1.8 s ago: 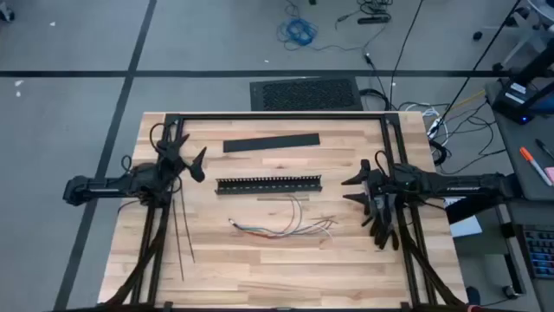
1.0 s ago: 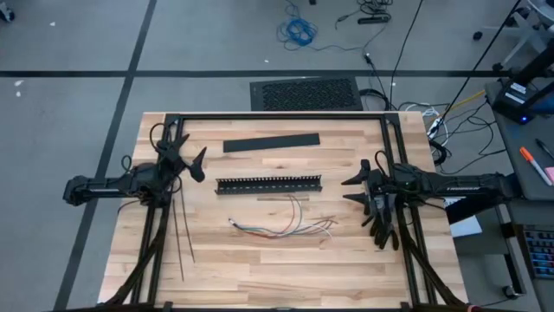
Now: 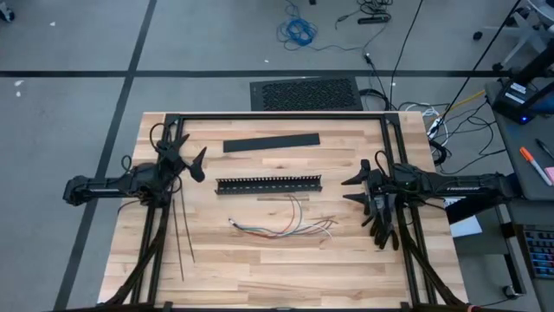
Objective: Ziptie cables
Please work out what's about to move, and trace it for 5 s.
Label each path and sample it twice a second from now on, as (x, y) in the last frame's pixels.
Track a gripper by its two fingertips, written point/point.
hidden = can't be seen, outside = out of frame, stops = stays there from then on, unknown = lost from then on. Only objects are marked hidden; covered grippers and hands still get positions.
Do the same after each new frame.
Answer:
robot's left gripper: (192, 136)/(208, 148) (192, 136)/(208, 148) (192, 136)/(208, 148) (192, 134)/(207, 149) (206, 145)/(215, 159) (209, 150)/(216, 159) (223, 165)/(224, 180) (235, 164)/(240, 179) (249, 164)/(258, 178) (246, 166)/(256, 181) (252, 189)/(255, 197)
robot's right gripper: (343, 195)/(341, 184) (342, 192)/(341, 181) (344, 181)/(344, 170) (338, 187)/(336, 176) (331, 192)/(330, 180) (312, 200)/(312, 189) (290, 211)/(291, 202) (300, 203)/(301, 197) stops

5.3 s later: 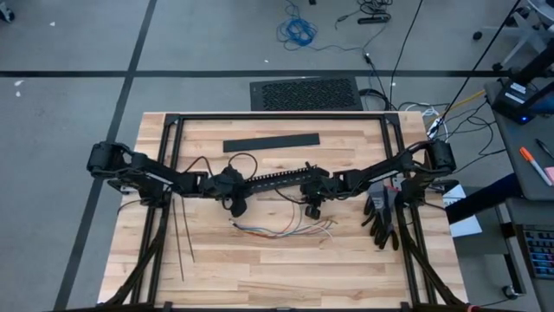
black slotted cable duct: (269, 182) (269, 183) (269, 183) (269, 183) (270, 182) (271, 179) (273, 167) (272, 161) stops
robot's left gripper: (251, 189)/(253, 194) (258, 192)/(259, 198) (271, 190)/(272, 197) (273, 174)/(274, 181) (268, 213)/(269, 219) (262, 191)/(264, 197) (265, 171)/(267, 177) (272, 171)/(274, 177) (228, 183)/(233, 187) (197, 193)/(203, 196) (187, 198)/(196, 201)
robot's right gripper: (302, 198)/(303, 194) (301, 196)/(302, 192) (298, 196)/(298, 191) (301, 197)/(301, 193) (302, 188)/(303, 184) (304, 192)/(304, 188) (304, 191)/(305, 187) (309, 170)/(311, 166) (300, 179)/(302, 174) (306, 187)/(307, 181) (312, 186)/(314, 180)

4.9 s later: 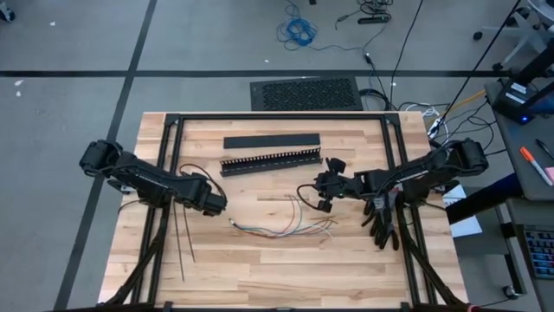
black zip tie: (186, 222) (186, 222) (186, 222) (189, 221) (206, 216) (223, 211) (226, 210) (226, 210) (227, 210) stops
robot's left gripper: (187, 198)/(195, 201) (199, 218)/(209, 220) (190, 240)/(201, 240) (188, 243)/(199, 243) (212, 239)/(222, 240) (215, 209)/(225, 211) (218, 187)/(228, 188) (222, 184)/(231, 185) (224, 185)/(228, 185) (239, 196)/(239, 196) (266, 188)/(266, 188)
robot's right gripper: (312, 185)/(314, 180) (315, 187)/(317, 181) (317, 188)/(319, 182) (317, 188)/(319, 182) (318, 188)/(320, 182) (317, 188)/(319, 182) (318, 188)/(320, 182) (320, 188)/(321, 183) (320, 188)/(321, 183) (320, 188)/(321, 183) (314, 198)/(315, 192)

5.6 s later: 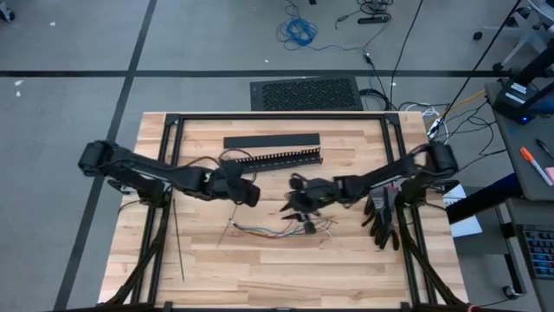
bundle of multicoloured wires: (284, 226) (284, 226) (284, 226) (285, 226) (291, 227) (299, 230) (299, 230) (306, 228) (318, 226) (330, 224) (333, 224)
black zip tie: (235, 210) (214, 212) (206, 213) (206, 213) (204, 213) (203, 212) (203, 210) (212, 213) (227, 219) (242, 225) (264, 220)
robot's left gripper: (252, 181)/(252, 181) (224, 179)/(224, 179) (224, 182)/(224, 182) (225, 183)/(225, 183) (222, 183)/(222, 183) (222, 181)/(222, 181) (222, 179)/(222, 179) (222, 178)/(222, 178) (225, 182)/(225, 182) (257, 200)/(257, 200) (277, 192)/(277, 192)
robot's right gripper: (281, 217)/(279, 211) (245, 229)/(244, 222) (242, 231)/(241, 225) (250, 222)/(250, 222) (257, 226)/(257, 223) (251, 219)/(251, 208) (248, 222)/(250, 212) (251, 222)/(252, 215) (265, 218)/(265, 217) (292, 205)/(292, 205) (297, 204)/(297, 204)

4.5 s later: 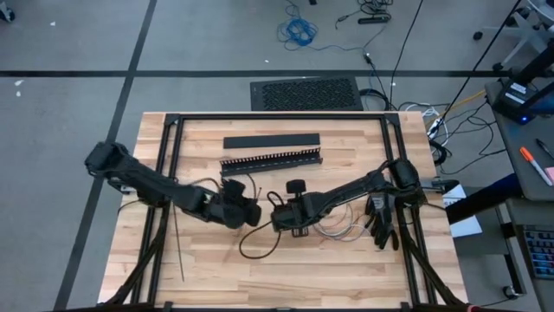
bundle of multicoloured wires: (330, 224) (333, 224) (332, 224) (324, 221) (313, 217) (306, 216) stops
black zip tie: (242, 225) (264, 220) (267, 220) (266, 221) (266, 220) stops
robot's left gripper: (257, 200)/(257, 200) (277, 192)/(277, 192) (269, 188)/(272, 190) (268, 185)/(275, 192) (249, 169)/(256, 177) (248, 168)/(256, 175) (245, 166)/(254, 173) (251, 175)/(257, 182) (256, 177)/(262, 183) (257, 179)/(263, 184) (256, 167)/(262, 172)
robot's right gripper: (292, 205)/(292, 205) (297, 204)/(297, 204) (296, 205)/(296, 205) (290, 210)/(290, 210) (263, 210)/(263, 210) (256, 217)/(256, 214) (265, 200)/(265, 193) (289, 181)/(290, 177) (278, 189)/(279, 186) (268, 186)/(269, 183) (269, 180)/(270, 177)

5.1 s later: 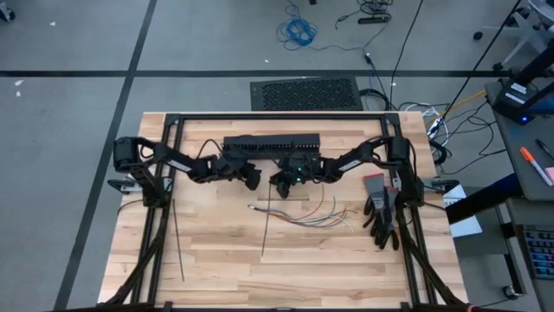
black zip tie: (267, 216) (267, 215) (267, 215) (267, 215) (267, 215) (268, 216) (270, 216) (272, 217) (275, 217) (277, 216) (280, 215)
robot's left gripper: (256, 166)/(262, 171) (259, 174)/(264, 179) (259, 179)/(264, 185) (259, 179)/(264, 185) (260, 180)/(264, 186) (260, 184)/(265, 190) (260, 185)/(264, 192) (260, 185)/(264, 192) (260, 185)/(264, 193) (264, 180)/(268, 189) (273, 182)/(276, 191)

